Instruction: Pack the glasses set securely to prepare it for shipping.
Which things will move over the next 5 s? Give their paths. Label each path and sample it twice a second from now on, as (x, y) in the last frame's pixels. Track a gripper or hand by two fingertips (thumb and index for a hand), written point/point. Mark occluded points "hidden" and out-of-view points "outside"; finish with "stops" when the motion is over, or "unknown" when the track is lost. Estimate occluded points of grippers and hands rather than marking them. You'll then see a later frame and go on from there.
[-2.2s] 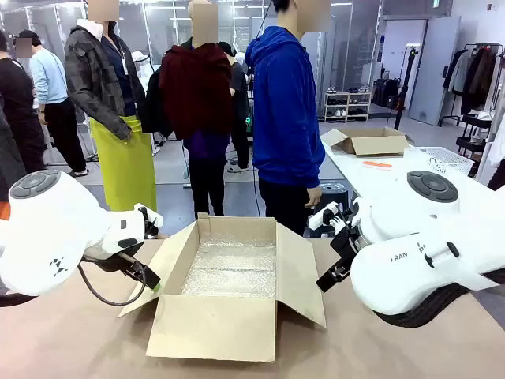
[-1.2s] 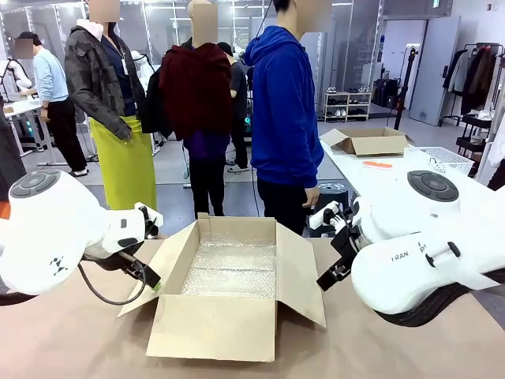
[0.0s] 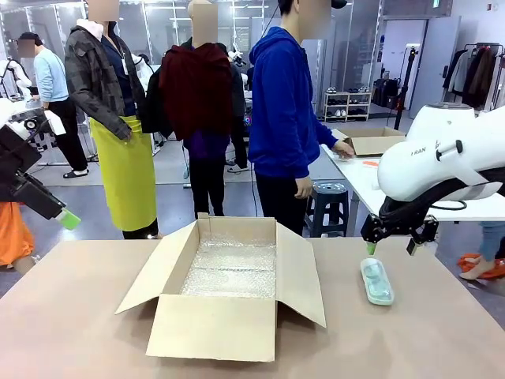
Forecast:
mint green glasses case: (377, 281) (377, 281) (377, 281) (377, 281) (378, 281) (378, 272) (368, 248) (329, 226) (312, 222) (295, 219) (273, 221)
right gripper: (371, 254)/(410, 255) (367, 260)/(405, 262) (358, 270)/(395, 274) (356, 277)/(392, 281) (359, 281)/(390, 283) (360, 273)/(386, 271) (351, 251)/(375, 248) (318, 237)/(331, 228) (303, 234)/(313, 225) (289, 231)/(296, 222) (268, 234)/(272, 224)
hand on the left: (309, 194)/(298, 198) (346, 171)/(344, 177) (385, 152)/(391, 157) outside outside (372, 120)/(377, 127) (359, 113)/(366, 117) outside outside outside (353, 146)/(353, 152)
hand on the right: (343, 156)/(354, 156) (358, 163)/(370, 160) outside outside outside outside (339, 125)/(344, 129) outside outside outside outside

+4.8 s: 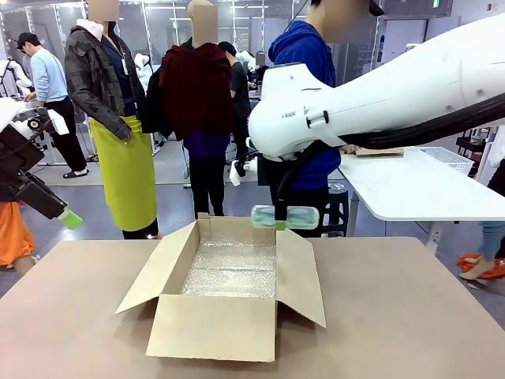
mint green glasses case: (285, 217) (254, 228) (239, 240) (238, 251) (238, 255) stops
pink glasses case: hidden hidden (368, 140) (366, 142) (363, 146) (362, 150) (364, 147) hidden (365, 148) hidden (369, 146)
right gripper: (280, 230)/(285, 220) (250, 240)/(253, 230) (235, 252)/(238, 242) (233, 261)/(235, 250) (234, 261)/(235, 249) (235, 257)/(236, 245) (235, 256)/(236, 243) (239, 223)/(241, 213) (265, 215)/(276, 206) (315, 238)/(344, 231) (368, 249)/(407, 246)
hand on the left: (353, 146)/(353, 152) outside (366, 133)/(376, 136) (364, 136)/(373, 137) (359, 142)/(368, 141) (356, 146)/(366, 145) (359, 143)/(369, 142) outside (360, 148)/(365, 155) outside (371, 140)/(363, 156)

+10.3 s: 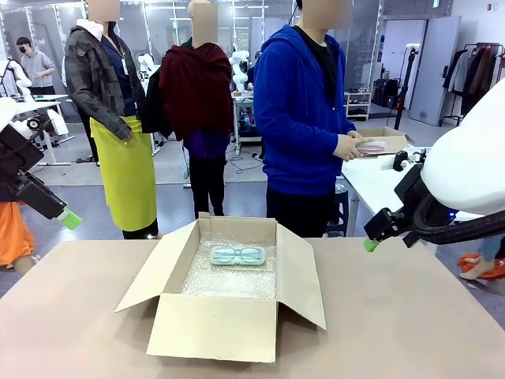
pink glasses case: (367, 147) (367, 147) (366, 147) (366, 147) (363, 149) (358, 153) (351, 163) (359, 215) (374, 263) (379, 274) (379, 274)
right gripper: (367, 250)/(406, 247) (367, 250)/(406, 247) (367, 250)/(406, 247) (367, 250)/(406, 247) (367, 250)/(406, 247) (367, 250)/(406, 247) (367, 250)/(406, 247) (367, 250)/(406, 247) (367, 250)/(406, 247) (369, 245)/(408, 242) (373, 236)/(410, 233)
hand on the left: (370, 140)/(361, 156) (370, 140)/(361, 155) (371, 140)/(361, 154) (371, 140)/(361, 154) (366, 142)/(355, 157) (359, 146)/(349, 161) (348, 163)/(341, 174) (339, 221)/(349, 228) (342, 271)/(362, 276) (341, 271)/(355, 277) (332, 253)/(337, 258)
hand on the right: (354, 136)/(363, 139) (355, 135)/(364, 139) (356, 135)/(365, 138) (357, 134)/(365, 138) (353, 136)/(362, 140) (349, 141)/(357, 145) (340, 156)/(349, 159) (340, 163)/(345, 171) (341, 164)/(343, 175) (340, 161)/(341, 173) (339, 159)/(339, 170)

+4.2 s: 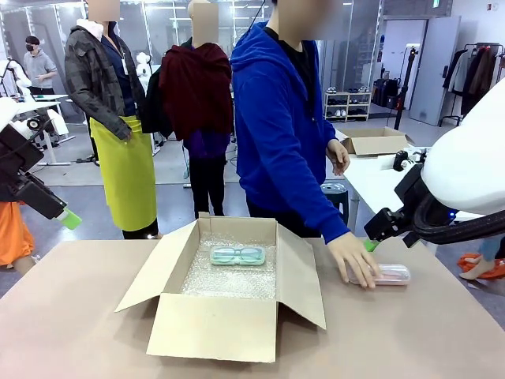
right gripper: (367, 250)/(406, 247) (371, 241)/(409, 238) (374, 232)/(411, 229) (378, 223)/(413, 220) (387, 229)/(403, 219) (394, 237)/(392, 220) (394, 252)/(380, 234) (389, 272)/(374, 254) (384, 281)/(371, 263) (382, 286)/(372, 269) (380, 283)/(375, 268)
hand on the left: (346, 282)/(366, 287) (337, 264)/(348, 269) (329, 246)/(329, 251) (320, 227)/(311, 233) (344, 197)/(339, 205) (361, 166)/(359, 175) (358, 141)/(355, 151) (378, 160)/(373, 169) (381, 177)/(377, 186) stops
hand on the right: (340, 163)/(342, 174) (340, 161)/(340, 172) (339, 158)/(338, 169) (339, 156)/(336, 166) (340, 148)/(342, 157) (342, 142)/(347, 149) (345, 143)/(351, 150) outside outside (367, 146)/(375, 151) (350, 133)/(357, 139)

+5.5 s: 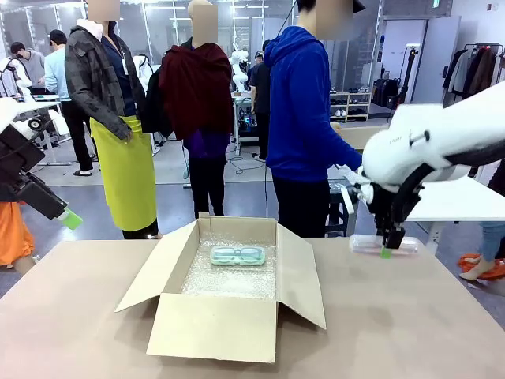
pink glasses case: (383, 245) (351, 217) (278, 213) (250, 237) (234, 256) (236, 268) (238, 277) stops
shallow brown cardboard box: (368, 141) (383, 148) (388, 162) (391, 165) stops
right gripper: (385, 258)/(380, 245) (351, 229)/(349, 217) (275, 225)/(277, 214) (246, 249)/(249, 237) (231, 268)/(233, 256) (234, 278)/(235, 265) (236, 281)/(237, 266) (236, 279)/(237, 263) (236, 278)/(237, 262) (236, 278)/(237, 262) (253, 248)/(257, 234)
hand on the left: (372, 171)/(372, 181) (379, 162)/(383, 167) outside outside (396, 65)/(402, 66) outside outside outside outside outside (384, 156)/(388, 160)

